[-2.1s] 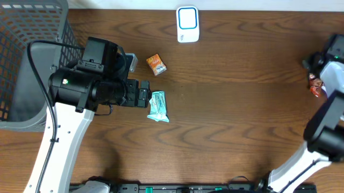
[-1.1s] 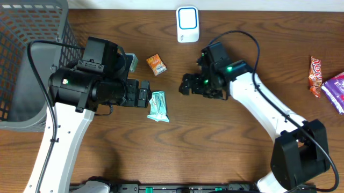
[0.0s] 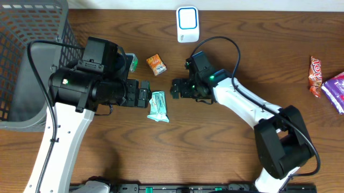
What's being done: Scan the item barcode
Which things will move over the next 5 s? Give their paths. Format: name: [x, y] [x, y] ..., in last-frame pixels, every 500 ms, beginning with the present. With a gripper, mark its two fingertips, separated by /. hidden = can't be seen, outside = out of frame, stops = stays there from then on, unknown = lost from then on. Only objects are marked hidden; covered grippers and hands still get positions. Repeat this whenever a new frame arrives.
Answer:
robot's right gripper: [171, 92]/[193, 93] [167, 95]/[189, 95] [166, 94]/[188, 95] [166, 94]/[187, 94] [165, 93]/[187, 93] [161, 86]/[183, 86] [157, 76]/[177, 76] [157, 66]/[172, 66] [153, 51]/[167, 52] [155, 63]/[163, 64] [155, 69]/[155, 69]

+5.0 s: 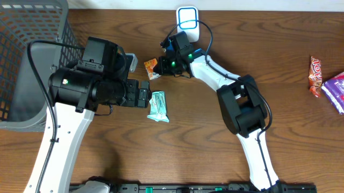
small orange packet: [153, 69] [174, 40] hidden hidden hidden [305, 72] stops
robot's right gripper: [155, 69]/[155, 69] [179, 39]/[179, 39] [198, 18]/[198, 18] [205, 25]/[205, 25] [281, 45]/[281, 45] [296, 58]/[321, 68] [240, 59]/[258, 69] [180, 88]/[199, 90] [159, 97]/[173, 99] [155, 105]/[164, 106] [164, 102]/[164, 102]

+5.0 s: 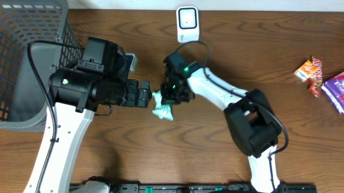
small orange packet: [305, 71] [305, 71] [305, 71] [305, 71] [305, 71] [305, 71] [305, 71] [305, 71] [301, 68] [298, 66] [297, 65]
mint green packet: [162, 105] [189, 69] [190, 69] [191, 44] [188, 21] [187, 18] [235, 30] [301, 61] [312, 79] [309, 79] [309, 79]
robot's right gripper: [164, 102]/[164, 102] [190, 66]/[190, 66] [189, 67]/[189, 67] [188, 49]/[189, 49] [193, 19]/[193, 19] [190, 15]/[191, 16] [236, 20]/[236, 20] [318, 52]/[322, 54] [314, 67]/[340, 81] [307, 64]/[334, 83] [272, 111]/[304, 127]

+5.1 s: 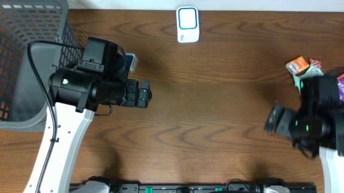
robot's right gripper: [270, 123]/[303, 139] [265, 134]/[297, 150] [265, 134]/[297, 150] [265, 134]/[297, 150] [265, 135]/[297, 150] [264, 129]/[297, 139] [261, 135]/[291, 140] [246, 119]/[275, 117] [241, 115]/[269, 109] [241, 112]/[272, 104] [240, 109]/[272, 101]

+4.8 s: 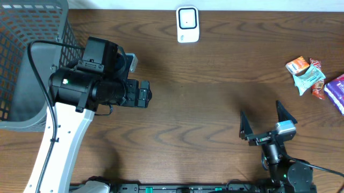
robot's left gripper: [122, 92]/[150, 96] [122, 92]/[150, 96] [122, 92]/[150, 96] [122, 92]/[150, 96] [122, 92]/[150, 96] [120, 91]/[149, 95] [110, 105]/[137, 109] [101, 109]/[128, 113] [92, 107]/[121, 110] [91, 104]/[120, 107] [89, 109]/[118, 109]
robot's right gripper: [242, 109]/[274, 101] [238, 110]/[267, 103] [238, 113]/[267, 107] stops

